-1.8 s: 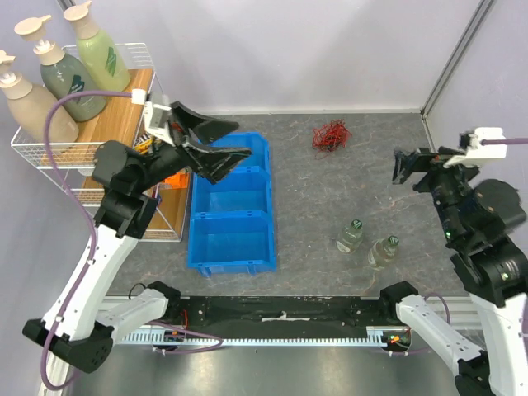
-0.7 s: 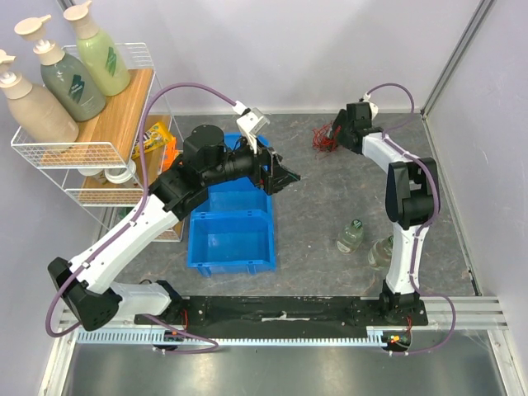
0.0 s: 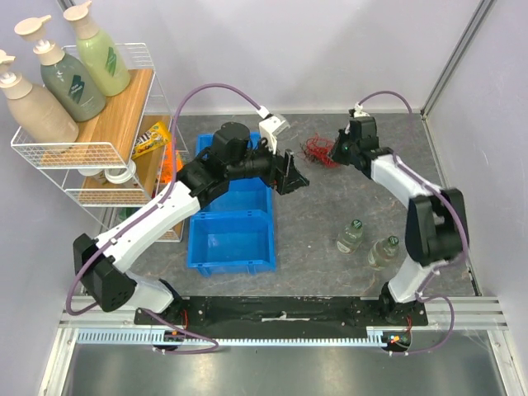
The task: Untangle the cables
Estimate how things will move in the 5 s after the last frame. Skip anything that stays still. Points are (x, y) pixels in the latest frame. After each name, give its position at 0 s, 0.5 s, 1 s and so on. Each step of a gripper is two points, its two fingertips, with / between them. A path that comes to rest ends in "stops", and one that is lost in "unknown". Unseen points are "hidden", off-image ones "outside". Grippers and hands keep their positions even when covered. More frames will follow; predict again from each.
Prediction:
thick red cable: (322, 151) (316, 169) (310, 187) (311, 180) (322, 187) (335, 148) (334, 129) (329, 121) (322, 109) (326, 126) (331, 153)
long kinked red cable: (321, 151) (315, 170) (308, 189) (306, 190) (319, 202) (324, 187) (326, 190) (327, 201) stops
thin red wire: (320, 151) (314, 170) (308, 189) (306, 191) (318, 202) (324, 188) (326, 190) (327, 201) stops
thin red wire bundle: (320, 151) (314, 170) (308, 189) (306, 191) (318, 202) (324, 188) (326, 190) (327, 201) stops
thin black wire: (317, 151) (310, 170) (304, 189) (303, 191) (313, 203) (316, 188) (317, 189) (318, 199) (320, 206) stops
robot's left gripper: (293, 168)/(308, 182) (308, 187)/(320, 193) (321, 176)/(329, 180) (324, 173)/(324, 173) (337, 150)/(337, 150) (351, 113)/(351, 113) (345, 85)/(345, 85) (336, 77)/(336, 77) (326, 72)/(326, 72) (303, 115)/(303, 115) (317, 155)/(317, 155)
robot's right gripper: (330, 155)/(330, 155) (320, 169)/(320, 169) (321, 169)/(321, 169) (345, 165)/(365, 170) (327, 180)/(345, 181) (329, 187)/(341, 189) (348, 180)/(366, 184) (338, 171)/(359, 168) (317, 181)/(320, 180) (351, 95)/(351, 95) (319, 142)/(319, 142)

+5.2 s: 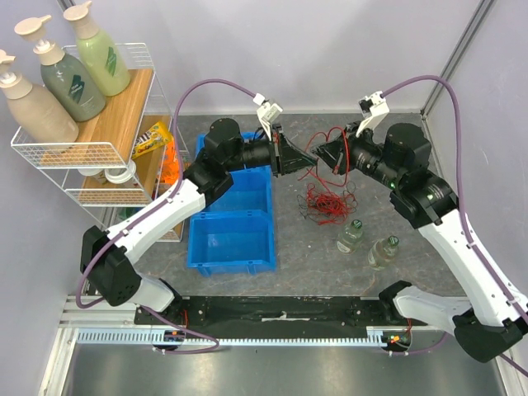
thick red cable: (329, 161) (326, 167) (312, 163) (269, 168) (237, 184) (230, 194) stops
long kinked red cable: (326, 204) (326, 204) (326, 204) (326, 204) (326, 204) (326, 204) (326, 204) (326, 204) (326, 204) (327, 179) (322, 175)
thin red wire: (328, 205) (328, 205) (328, 205) (328, 205) (328, 205) (328, 205) (328, 205) (328, 205) (328, 205) (339, 189) (335, 193)
thin red wire bundle: (328, 205) (328, 205) (328, 205) (328, 205) (328, 205) (328, 205) (328, 205) (328, 205) (328, 205) (339, 189) (335, 193)
thin black wire: (323, 205) (323, 205) (323, 205) (323, 205) (323, 205) (323, 205) (323, 205) (323, 205) (323, 205) (330, 188) (317, 197)
robot's left gripper: (317, 161)/(317, 161) (317, 167)/(318, 169) (297, 162)/(297, 162) (252, 154)/(252, 154) (234, 187)/(234, 187) (210, 204)/(230, 194) (270, 181)/(285, 181) (301, 180)/(316, 181) (313, 181)/(313, 181) (308, 143)/(308, 143) (311, 119)/(311, 119)
robot's right gripper: (313, 148)/(313, 148) (303, 153)/(303, 153) (318, 163)/(340, 158) (347, 174)/(374, 172) (346, 179)/(373, 176) (336, 189)/(362, 185) (325, 195)/(345, 193) (324, 200)/(338, 198) (323, 202)/(340, 199) (350, 196)/(350, 196) (359, 182)/(377, 184)

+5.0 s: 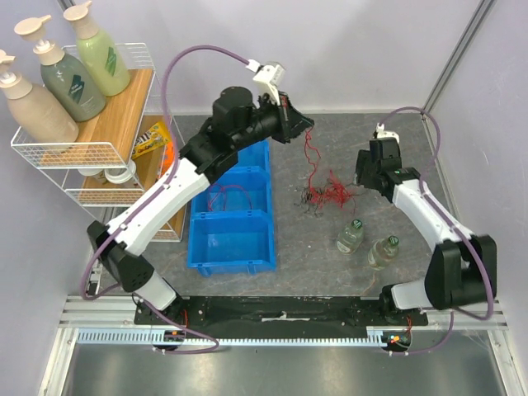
long kinked red cable: (322, 175) (325, 171) (327, 141) (326, 131) (324, 143) (315, 134) (306, 125) (317, 116) (334, 107) (294, 136) (326, 168)
thin red wire: (335, 193) (332, 197) (332, 190) (335, 190) (337, 195) (327, 170) (316, 143) (335, 162) (364, 198) stops
thin red wire bundle: (335, 193) (332, 197) (332, 190) (335, 190) (337, 195) (327, 170) (316, 143) (336, 162) (365, 196) stops
thin black wire: (315, 198) (319, 200) (330, 190) (338, 189) (342, 194) (327, 170) (311, 145) (328, 164) (356, 199) stops
robot's left gripper: (313, 121)/(313, 121) (323, 116)/(323, 116) (328, 98)/(328, 98) (317, 63)/(317, 63) (312, 70)/(312, 70) (303, 62)/(303, 62) (252, 92)/(252, 92) (264, 109)/(264, 109) (249, 105)/(249, 105) (257, 116)/(257, 116) (271, 169)/(285, 180)
robot's right gripper: (359, 179)/(378, 182) (316, 176)/(333, 174) (323, 149)/(339, 151) (353, 173)/(374, 178) (333, 169)/(354, 164) (316, 151)/(320, 150) (388, 61)/(388, 61) (356, 147)/(356, 147) (446, 59)/(446, 59) (366, 111)/(366, 111) (360, 120)/(360, 120)

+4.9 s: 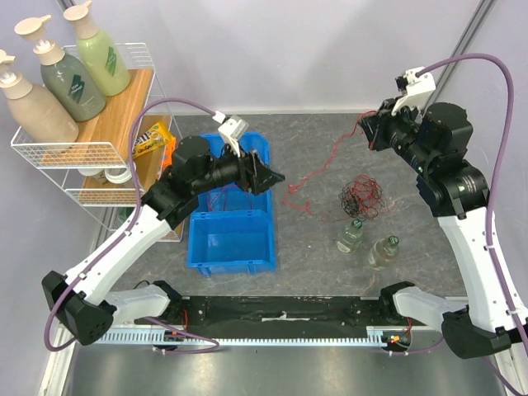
long kinked red cable: (323, 169) (356, 161) (318, 162) (330, 151) (332, 160) (319, 169) (277, 174) (252, 181) (242, 189) (237, 194) (233, 197)
robot's left gripper: (270, 167)/(284, 176) (306, 169)/(311, 187) (309, 176)/(322, 191) (300, 184)/(314, 195) (313, 181)/(325, 189) (282, 186)/(282, 186) (245, 154)/(245, 154) (224, 163)/(232, 162) (226, 165)/(237, 165) (237, 146)/(245, 152) (299, 178)/(305, 185)
robot's right gripper: (360, 118)/(360, 118) (351, 126)/(351, 126) (346, 106)/(346, 106) (342, 101)/(342, 101) (341, 103)/(341, 103) (381, 112)/(381, 112) (304, 149)/(304, 149) (256, 157)/(256, 157) (241, 170)/(241, 170) (239, 193)/(252, 189) (351, 162)/(372, 166)

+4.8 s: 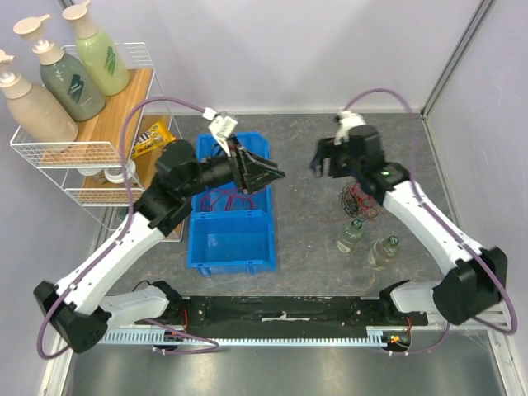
thin red wire: (364, 198) (364, 198) (364, 200) (363, 200) (334, 179) (329, 161) (315, 129) (268, 120) (258, 178) (276, 178) (273, 181)
thin red wire bundle: (365, 196) (365, 196) (365, 200) (364, 200) (339, 194) (330, 208) (321, 205) (335, 192) (337, 191) hidden hidden
thin black wire: (356, 200) (356, 200) (356, 202) (354, 201) (326, 187) (319, 209) (321, 194) (365, 191) (369, 191) (372, 191) (374, 191)
robot's left gripper: (279, 166)/(285, 172) (317, 195)/(324, 199) (328, 213)/(335, 216) (323, 211)/(323, 211) (325, 125)/(325, 125) (341, 100)/(341, 100) (307, 80)/(307, 80) (224, 74)/(224, 74) (253, 88)/(253, 88) (276, 101)/(276, 101) (271, 103)/(271, 103)
robot's right gripper: (313, 165)/(334, 163) (363, 189)/(376, 193) (359, 186)/(373, 189) (358, 183)/(373, 186) (336, 178)/(356, 176) (302, 184)/(320, 174) (322, 157)/(346, 160) (364, 158)/(383, 164) (330, 164)/(350, 163) (284, 193)/(292, 176) (264, 204)/(272, 196)

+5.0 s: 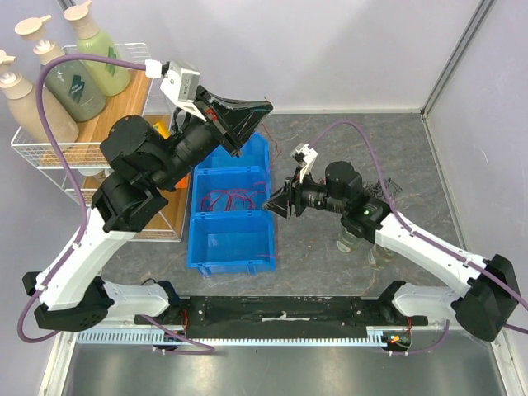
thin red wire: (273, 181) (276, 178) (275, 186) (271, 191) (273, 182) (281, 181) (300, 190) (309, 204) (315, 217) stops
robot's left gripper: (271, 103)/(271, 103) (268, 102)/(268, 102) (257, 92)/(257, 92) (258, 118)/(258, 118) (257, 104)/(257, 104) (254, 99)/(254, 99) (255, 117)/(256, 118) (251, 157)/(262, 167) (278, 174)/(284, 194) (304, 191)/(308, 205) (312, 194)/(312, 194)
robot's right gripper: (263, 204)/(271, 197) (260, 203)/(271, 187) (274, 201)/(274, 201) (278, 202)/(285, 192) (269, 193)/(287, 177) (265, 186)/(265, 186) (278, 195)/(278, 195) (285, 196)/(285, 196) (297, 195)/(297, 195) (299, 180)/(299, 180) (298, 180)/(298, 180)

